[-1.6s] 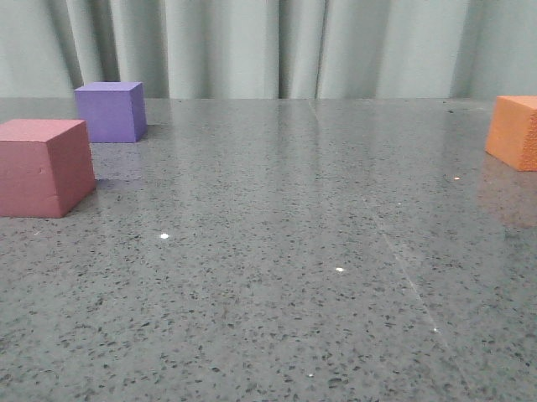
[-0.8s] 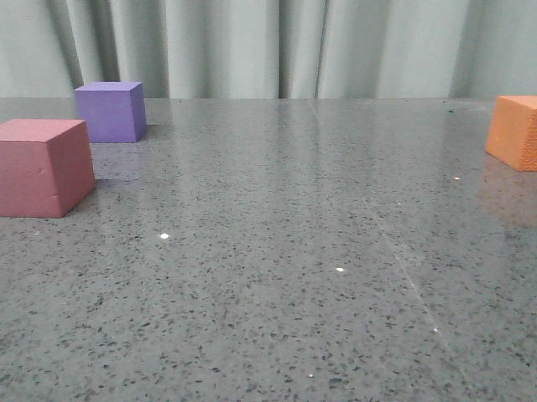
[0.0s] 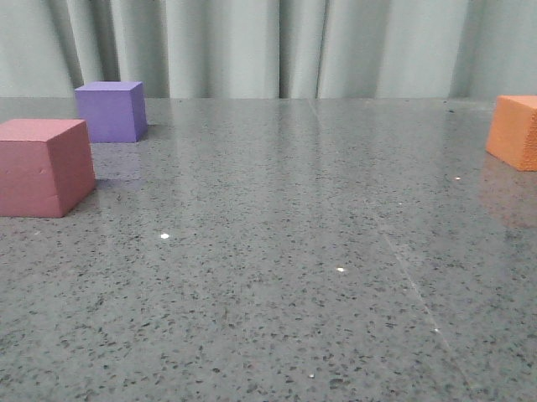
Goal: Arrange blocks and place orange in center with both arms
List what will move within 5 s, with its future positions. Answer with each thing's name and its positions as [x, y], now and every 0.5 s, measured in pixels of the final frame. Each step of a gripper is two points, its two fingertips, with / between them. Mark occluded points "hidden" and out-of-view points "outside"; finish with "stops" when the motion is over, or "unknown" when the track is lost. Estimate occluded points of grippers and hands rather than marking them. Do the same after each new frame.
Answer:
orange foam block: [530, 133] [530, 133] [530, 133] [530, 133] [530, 133] [531, 132] [533, 131] [535, 130] [466, 59] [320, 50] [263, 100]
robot's right gripper: outside outside outside outside [512, 32]/outside [512, 62]/outside [503, 115]/outside [512, 131]/outside [435, 42]/[481, 47] [282, 42]/[329, 53] [234, 94]/[280, 100]

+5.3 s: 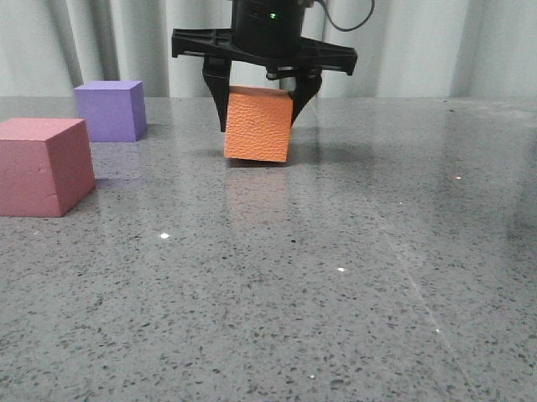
robot's right gripper: [236, 117]/[282, 122] [228, 117]/[284, 123] [213, 8]/[273, 16] outside outside outside outside outside outside outside outside

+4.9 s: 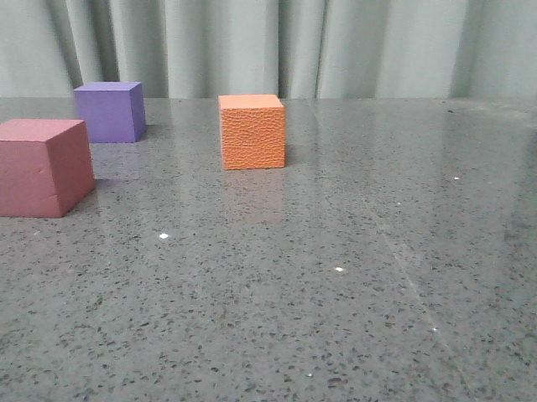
robot's left gripper: outside outside outside outside outside outside outside outside [239, 17]/[303, 11] [214, 44]/[279, 35] [218, 102]/[280, 97]

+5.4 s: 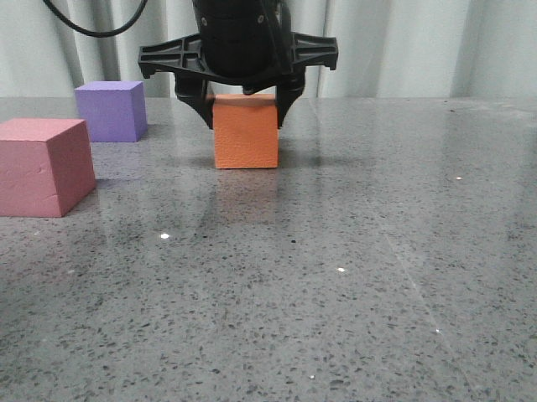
orange foam block: [245, 131] [202, 83] [134, 2] [81, 73] [78, 111] [81, 123] [84, 131] stops
robot's left gripper: [223, 117]/[270, 114] [235, 66]/[272, 62] outside [65, 56]/[104, 56] [67, 102]/[104, 99] [66, 116]/[102, 114] [70, 116]/[117, 113] [67, 106]/[116, 102] [64, 94]/[113, 91] outside outside

